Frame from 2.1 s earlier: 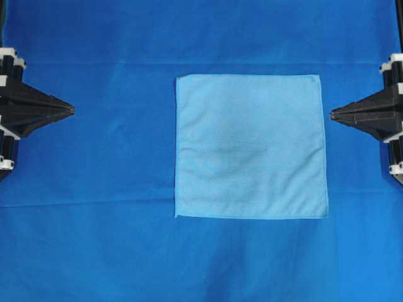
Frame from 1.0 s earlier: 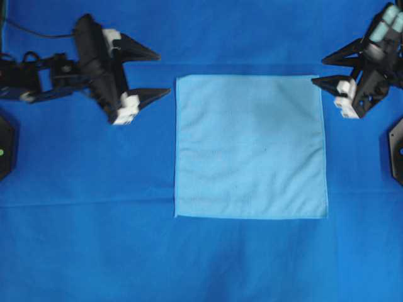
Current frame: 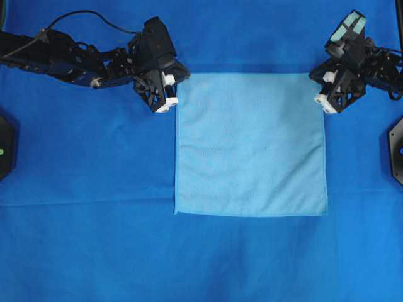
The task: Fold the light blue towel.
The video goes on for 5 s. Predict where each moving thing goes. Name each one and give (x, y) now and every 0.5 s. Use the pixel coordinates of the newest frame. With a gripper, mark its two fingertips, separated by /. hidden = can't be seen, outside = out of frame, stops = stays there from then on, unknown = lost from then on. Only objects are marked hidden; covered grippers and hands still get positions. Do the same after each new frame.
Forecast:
light blue towel: (251, 145) (251, 143) (251, 140) (251, 159) (250, 173) (250, 177) (250, 178) (251, 178) (250, 177) (250, 176) (250, 172)
robot's left gripper: (187, 69)/(189, 76) (188, 67)/(190, 71) (189, 66)/(191, 70) (189, 114)/(189, 119) (184, 183)/(183, 188) (181, 197)/(180, 203) (187, 178)/(180, 212) (187, 140)/(185, 171) (189, 123)/(190, 151) (186, 133)/(186, 146) (184, 138)/(184, 144)
robot's right gripper: (308, 78)/(314, 69) (309, 76)/(315, 67) (311, 72)/(317, 63) (311, 124)/(316, 114) (316, 181)/(319, 170) (318, 206)/(319, 195) (315, 217)/(320, 185) (315, 180)/(323, 148) (314, 152)/(327, 123) (313, 152)/(321, 132) (312, 148)/(316, 137)

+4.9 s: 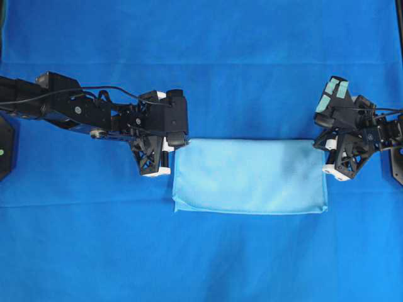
light blue towel: (250, 176) (252, 156) (256, 140) (271, 120) (274, 112) (278, 111) (305, 115) (278, 119) (255, 121) (241, 120) (241, 120)
robot's left gripper: (185, 138)/(186, 144) (188, 128)/(188, 135) (190, 125)/(189, 132) (206, 149)/(205, 156) (264, 173)/(263, 181) (281, 176)/(280, 183) (326, 184)/(326, 191) (276, 181)/(276, 187) (240, 183)/(240, 190) (237, 178)/(235, 216) (216, 148)/(214, 187)
robot's right gripper: (313, 148)/(317, 138) (320, 131)/(325, 120) (334, 118)/(340, 106) (333, 70)/(341, 60) (293, 26)/(302, 15) (282, 19)/(290, 8) (316, 25)/(325, 15) (258, 37)/(265, 27) (228, 44)/(234, 34) (220, 59)/(237, 27) (239, 67)/(254, 33)

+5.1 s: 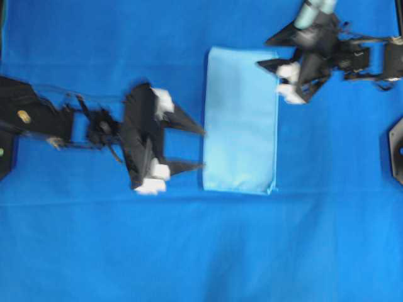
light blue towel: (241, 120) (241, 120) (241, 120) (241, 120) (241, 120) (241, 120) (241, 119) (242, 117) (241, 140) (240, 153) (240, 154)
robot's left gripper: (206, 130)/(205, 170) (153, 89)/(155, 127) (163, 86)/(166, 125) (197, 49)/(207, 81) (204, 36)/(217, 62) (211, 50)/(214, 56) (215, 51)/(216, 55) (212, 49)/(214, 53) (210, 103)/(210, 108) (204, 166)/(204, 171) (206, 172)/(205, 177)
robot's right gripper: (252, 70)/(267, 35) (304, 98)/(314, 60) (298, 103)/(308, 66) (280, 67)/(296, 36) (268, 67)/(283, 39) (269, 61)/(274, 51) (270, 59)/(275, 49) (272, 59)/(277, 48) (275, 107)/(279, 95) (275, 160)/(278, 148) (273, 167)/(276, 155)

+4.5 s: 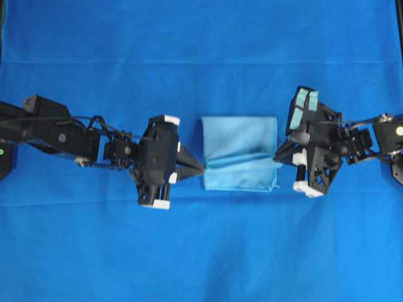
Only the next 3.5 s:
robot's left gripper: (204, 166)/(204, 171) (206, 172)/(205, 177) (204, 160)/(200, 190) (167, 145)/(161, 179) (93, 117)/(88, 153) (65, 118)/(60, 153) stops
robot's right gripper: (275, 161)/(277, 149) (273, 167)/(276, 155) (269, 189)/(274, 154) (292, 165)/(295, 125) (339, 140)/(343, 98) (344, 139)/(348, 99) stops

